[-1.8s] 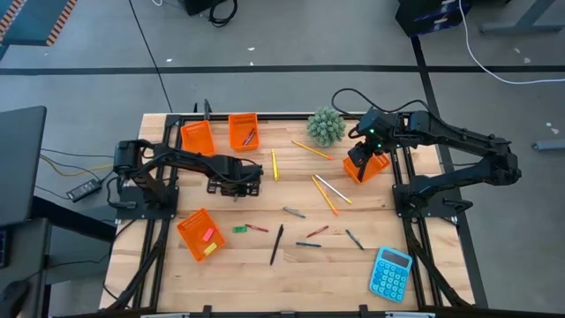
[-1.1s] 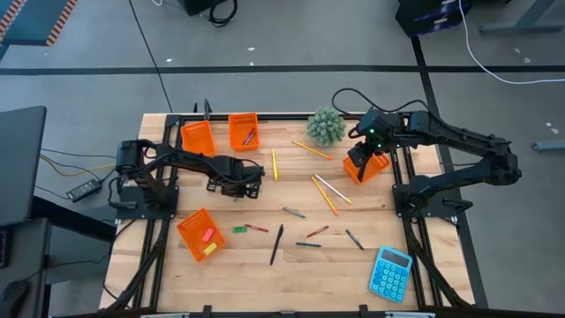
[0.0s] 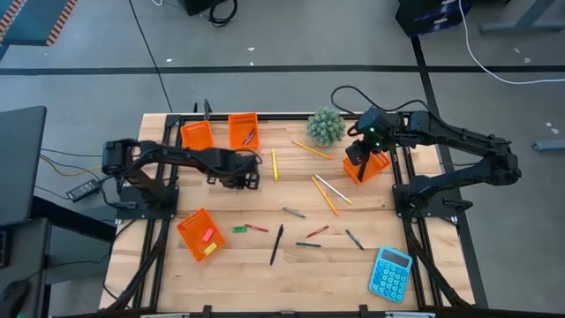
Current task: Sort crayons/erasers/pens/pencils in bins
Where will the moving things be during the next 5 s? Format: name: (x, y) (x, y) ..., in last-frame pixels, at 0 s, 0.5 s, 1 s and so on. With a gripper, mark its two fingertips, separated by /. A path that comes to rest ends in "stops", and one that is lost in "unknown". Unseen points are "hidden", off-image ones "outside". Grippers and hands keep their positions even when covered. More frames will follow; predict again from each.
robot's left gripper: (240, 185)/(241, 185) (248, 141)/(249, 141) (240, 125)/(241, 126) (244, 136)/(246, 137) (246, 136)/(247, 136) (251, 118)/(253, 120) (239, 126)/(242, 129) (233, 154)/(235, 156) (251, 151)/(253, 152) (261, 156)/(261, 158) (250, 198)/(247, 201)
robot's right gripper: (350, 150)/(357, 146) (349, 149)/(356, 145) (349, 148)/(357, 145) (348, 149)/(356, 147) (348, 147)/(356, 147) (321, 162)/(328, 160) (299, 186)/(305, 183) (289, 188)/(294, 184) (302, 212)/(308, 209) (290, 217)/(298, 218) (275, 230)/(283, 234)

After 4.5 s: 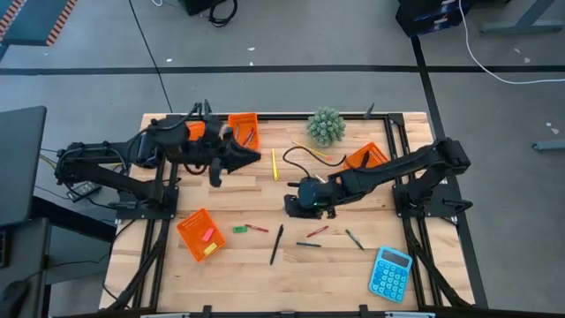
robot's left gripper: (261, 156)/(261, 158) (250, 198)/(247, 201) (242, 203)/(239, 207) stops
robot's right gripper: (290, 217)/(298, 218) (275, 230)/(283, 234) (274, 241)/(283, 244) (275, 242)/(283, 245) (276, 237)/(285, 240) (279, 237)/(288, 239) (271, 240)/(279, 242) (274, 238)/(283, 240) (279, 236)/(287, 238) (282, 229)/(291, 230) (284, 225)/(292, 226)

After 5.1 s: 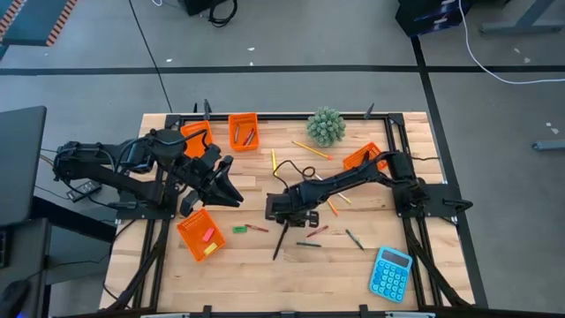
black pen: (281, 240) (280, 240) (280, 239) (281, 237) (274, 238) (274, 238) (274, 238) (273, 238) (281, 227) (314, 194) (340, 176)
robot's right gripper: (282, 224)/(290, 226) (280, 229)/(288, 231) (283, 232)/(287, 233) (282, 227)/(284, 228) (281, 226)/(283, 226) (270, 228)/(275, 229) (267, 243)/(274, 244) (271, 245)/(275, 245) (277, 237)/(279, 237) (314, 202)/(316, 202) (343, 162)/(345, 162)

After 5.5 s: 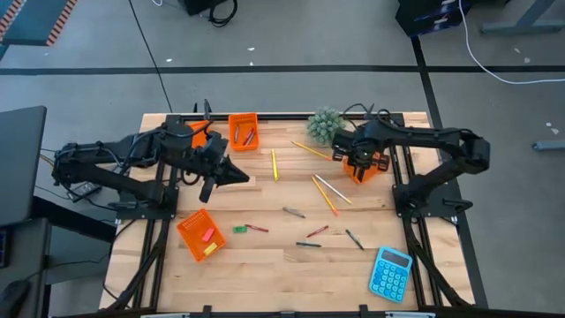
robot's left gripper: (249, 179)/(249, 180) (251, 164)/(251, 164) (252, 153)/(252, 153) (255, 136)/(256, 137) (250, 125)/(251, 126) (247, 120)/(249, 124) (229, 105)/(231, 109) stops
robot's right gripper: (356, 166)/(358, 166) (365, 167)/(366, 168) (352, 152)/(353, 153) (330, 150)/(332, 150) (298, 166)/(303, 166) (268, 166)/(274, 162) (264, 170)/(270, 167) (271, 174)/(278, 171) (271, 174)/(279, 172) (274, 176)/(279, 174) (276, 177)/(279, 176)

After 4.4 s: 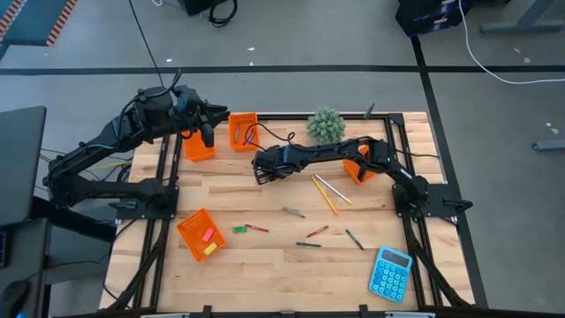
yellow pen: (275, 164) hidden hidden hidden hidden hidden hidden hidden hidden (364, 163) hidden
robot's right gripper: (273, 176)/(279, 174) (276, 177)/(279, 176) (280, 180)/(283, 179) (297, 161)/(300, 160) (331, 160)/(334, 159) (359, 176)/(363, 177) (368, 177)/(372, 178) (367, 168)/(370, 169) (366, 169)/(369, 170) (361, 170)/(364, 171) (363, 175)/(366, 176)

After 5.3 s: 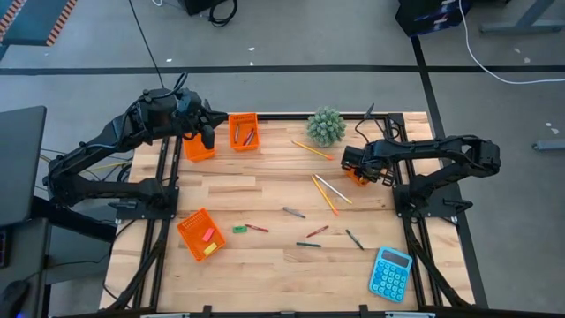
robot's left gripper: (228, 115)/(228, 116) (228, 115)/(228, 116) (228, 115)/(228, 116) (228, 115)/(228, 116) (228, 115)/(228, 116) (228, 115)/(228, 116) (229, 116)/(230, 116) (228, 118)/(229, 119) (228, 119)/(228, 120) (225, 123)/(226, 124) (202, 126)/(203, 127)
robot's right gripper: (362, 175)/(365, 177) (361, 175)/(366, 177) (358, 172)/(366, 175) (358, 168)/(366, 171) (358, 158)/(366, 161) (355, 138)/(363, 139) (332, 143)/(340, 143) (316, 177)/(323, 176) (329, 212)/(338, 211) (317, 210)/(325, 207) (304, 201)/(311, 196)

